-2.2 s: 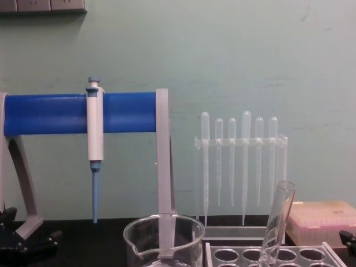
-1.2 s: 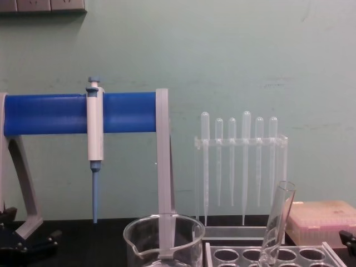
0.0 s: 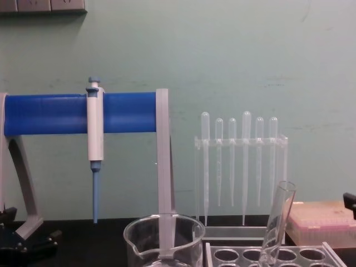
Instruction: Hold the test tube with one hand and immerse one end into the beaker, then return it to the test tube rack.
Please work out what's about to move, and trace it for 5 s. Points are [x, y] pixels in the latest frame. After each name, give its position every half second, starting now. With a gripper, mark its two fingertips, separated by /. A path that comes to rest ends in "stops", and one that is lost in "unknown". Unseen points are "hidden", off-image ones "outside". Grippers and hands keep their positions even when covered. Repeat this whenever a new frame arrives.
glass test tube: [271, 244] [271, 244] [271, 244] [271, 244] [271, 244] [271, 244] [271, 244] [272, 244] [275, 242] [272, 225] [264, 200]
robot's right gripper: [349, 200]/outside [351, 213]/outside [298, 249]/[335, 219] [260, 229]/[298, 203] [247, 228]/[286, 203] [248, 227]/[286, 202] [248, 226]/[286, 202] [256, 220]/[278, 206] [265, 216]/[274, 211] [260, 198]/[269, 192] [247, 163]/[255, 159]

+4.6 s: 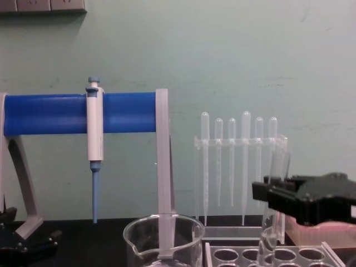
glass test tube: [271, 221] [262, 195] [253, 169] [249, 153] [251, 144] [253, 141] stops
robot's right gripper: [258, 191]/[266, 186] [246, 156]/[253, 152] [238, 129]/[245, 126] [233, 116]/[241, 113] [236, 108]/[244, 105] [238, 106]/[246, 103] stops

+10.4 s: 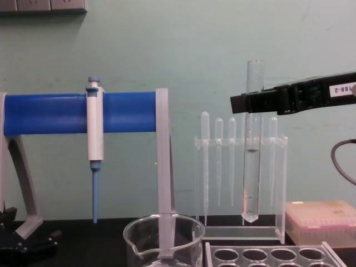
glass test tube: [253, 141] [252, 141] [220, 131] [179, 132] [170, 184] [170, 221] [170, 230] [169, 236] [171, 240] stops
robot's right gripper: [238, 106]/[246, 103] [238, 106]/[246, 103] [202, 90]/[210, 87] [158, 94]/[167, 91] [153, 153]/[162, 149] [154, 191]/[163, 185] [154, 201]/[162, 195] [152, 206]/[160, 200] [155, 212]/[163, 205] stops

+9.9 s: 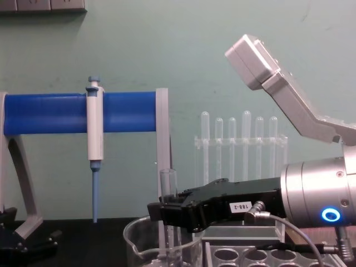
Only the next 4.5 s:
glass test tube: [172, 240] [172, 240] [172, 240] [172, 240] [172, 240] [171, 237] [168, 230] [169, 191] [186, 143] [217, 124]
robot's right gripper: [155, 212]/[164, 205] [155, 212]/[164, 205] [155, 212]/[164, 205] [155, 212]/[164, 205] [155, 212]/[164, 205] [155, 212]/[164, 205] [152, 205]/[160, 199] [152, 155]/[160, 151] [167, 101]/[176, 98] [213, 91]/[222, 88]

